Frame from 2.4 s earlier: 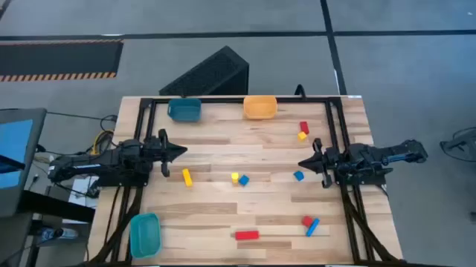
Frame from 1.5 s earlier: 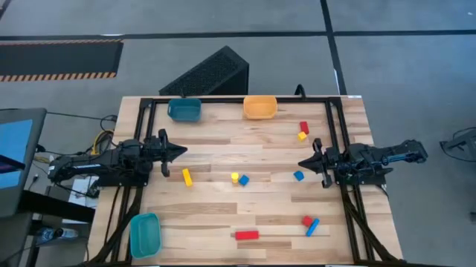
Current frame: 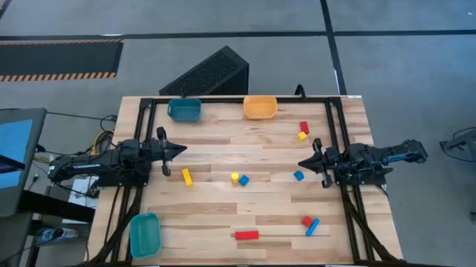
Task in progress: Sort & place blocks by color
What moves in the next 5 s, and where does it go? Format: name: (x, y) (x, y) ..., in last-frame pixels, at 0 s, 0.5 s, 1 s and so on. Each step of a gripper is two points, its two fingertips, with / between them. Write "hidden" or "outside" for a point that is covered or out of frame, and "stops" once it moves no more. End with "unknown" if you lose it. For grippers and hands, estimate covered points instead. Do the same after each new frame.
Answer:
short red block: (304, 128) (304, 128) (304, 128) (304, 128) (304, 128) (304, 128) (304, 128) (304, 128) hidden (271, 116) (263, 118)
robot's left gripper: (187, 147)/(187, 147) (175, 123)/(175, 123) (172, 122)/(172, 122) (174, 123)/(174, 123) (178, 126)/(178, 126) (182, 131)/(183, 131) (181, 131)/(182, 131) (181, 129)/(181, 129) (188, 143)/(189, 143) (190, 139)/(191, 139) (193, 138)/(195, 138)
robot's right gripper: (298, 165)/(298, 164) (300, 151)/(300, 150) (304, 125)/(304, 125) (306, 130)/(306, 130) (296, 121)/(297, 120) (296, 125)/(305, 124) (299, 128)/(310, 126) (301, 128)/(309, 127) (297, 129)/(301, 127) (273, 119)/(277, 118) (258, 122)/(261, 118)

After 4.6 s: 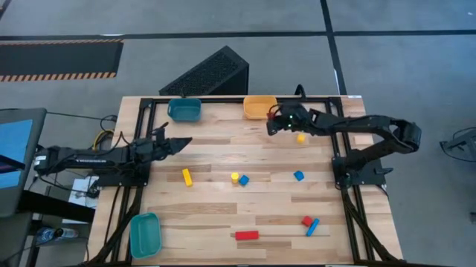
short red block: (271, 116) (260, 118) (255, 128) (247, 128) (240, 127) (234, 126) hidden hidden (181, 113) (181, 113) hidden
robot's left gripper: (191, 139)/(192, 139) (194, 136)/(196, 135) (203, 131)/(207, 132) (225, 120)/(231, 122) (228, 122)/(235, 124) (232, 126)/(233, 126) (202, 111)/(203, 111) (179, 105)/(181, 105) (178, 113)/(184, 114) (185, 92)/(191, 94) (198, 88)/(203, 92)
robot's right gripper: (268, 120)/(272, 118) (258, 122)/(261, 118) (253, 131)/(255, 126) (236, 130)/(238, 124) (233, 130)/(235, 124) (231, 130)/(233, 123) (249, 120)/(257, 112) (253, 124)/(260, 116) (257, 125)/(265, 117) (267, 125)/(275, 117) (284, 145)/(292, 139)

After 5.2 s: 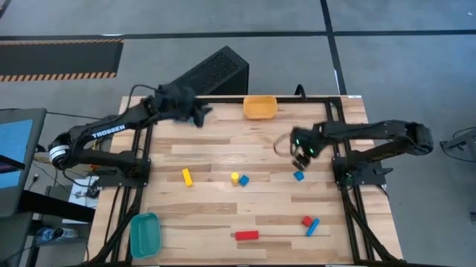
red cube: (307, 221) (307, 221) (308, 220) hidden hidden hidden hidden (239, 127) (238, 124) hidden hidden
long blue block: (312, 227) (312, 227) (319, 233) (328, 243) (336, 254) stops
robot's left gripper: (208, 105)/(212, 109) (208, 104)/(213, 109) (208, 117)/(211, 122) (204, 120)/(208, 124) (207, 119)/(210, 124) (210, 121)/(213, 129) (227, 128)/(227, 141) (233, 124)/(234, 137) (240, 120)/(241, 130) (212, 92)/(215, 95) (190, 108)/(194, 110)
robot's right gripper: (300, 163)/(306, 155) (307, 206)/(315, 200) (306, 227)/(316, 218) (305, 223)/(313, 213) (291, 214)/(294, 210) (251, 185)/(254, 182) (235, 148)/(235, 147) (236, 132)/(235, 131) (237, 132)/(236, 131) (237, 123)/(238, 122) (237, 134)/(239, 131)

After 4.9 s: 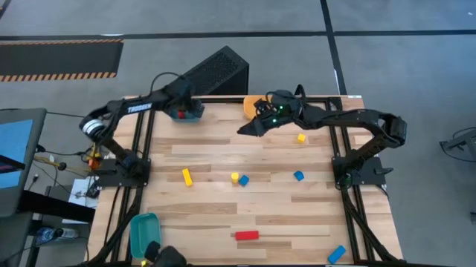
long red block: (247, 235) (247, 235) (247, 235) (247, 235) (247, 235) (247, 235) (246, 232) (245, 230) (243, 229) (241, 229) (235, 211)
robot's left gripper: (191, 105)/(195, 107) (183, 111)/(190, 113) (192, 101)/(199, 105) (206, 127)/(212, 133) (207, 166)/(209, 176) (214, 211)/(214, 222) (214, 209)/(215, 220) (213, 205)/(214, 217) (204, 195)/(205, 207) (222, 215)/(219, 228) (231, 213)/(227, 225)
robot's right gripper: (237, 133)/(240, 130) (238, 136)/(241, 133) (246, 141)/(250, 136) (257, 171)/(256, 159) (253, 224)/(250, 207) (247, 244)/(246, 228) (252, 236)/(253, 228) (246, 224)/(247, 219) (246, 224)/(247, 218) (243, 229)/(241, 226) (243, 228)/(241, 226)

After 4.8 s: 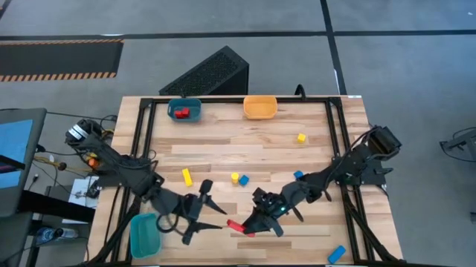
long red block: (240, 228) (228, 184) (216, 140) (201, 106) (187, 106) (193, 113) (193, 113) (193, 113) (193, 113) (193, 113) hidden
robot's left gripper: (227, 215)/(223, 227) (234, 207)/(231, 213) (233, 152)/(234, 154) (195, 104)/(196, 104) (184, 102)/(186, 103) (185, 103)/(193, 103) (204, 67)/(212, 69) (207, 66)/(214, 71) (201, 85)/(208, 91) (214, 99)/(220, 106) (209, 107)/(214, 114)
robot's right gripper: (245, 232)/(243, 229) (240, 220)/(239, 217) (233, 173)/(231, 169) (254, 114)/(257, 109) (258, 111)/(261, 105) (259, 118)/(262, 111) (270, 139)/(272, 130) (290, 134)/(297, 124) (297, 144)/(304, 135) (298, 143)/(303, 137) (292, 148)/(295, 145)

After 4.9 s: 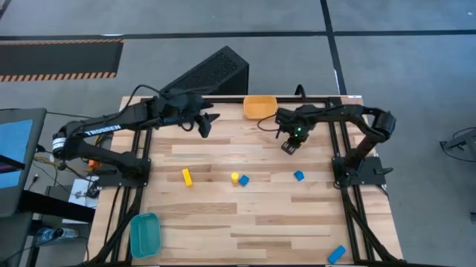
long yellow block: (187, 177) (187, 177) (187, 177) (187, 177) (187, 177) (187, 177) (187, 177) hidden (191, 172) (197, 168) (198, 165)
robot's left gripper: (213, 106)/(219, 114) (201, 107)/(204, 111) (207, 124)/(209, 126) (201, 144)/(202, 145) (186, 162)/(188, 164) (175, 171)/(184, 176) (183, 173)/(191, 177) (184, 172)/(190, 177) (188, 173)/(189, 175) (201, 165)/(201, 169) (204, 163)/(204, 167)
robot's right gripper: (295, 146)/(298, 143) (263, 144)/(266, 141) (260, 110)/(264, 107) (258, 113)/(264, 109) (243, 115)/(252, 109) (224, 147)/(234, 140) (220, 177)/(229, 169) (215, 171)/(226, 163) (214, 169)/(224, 162) (200, 169)/(209, 167) (200, 165)/(208, 164)

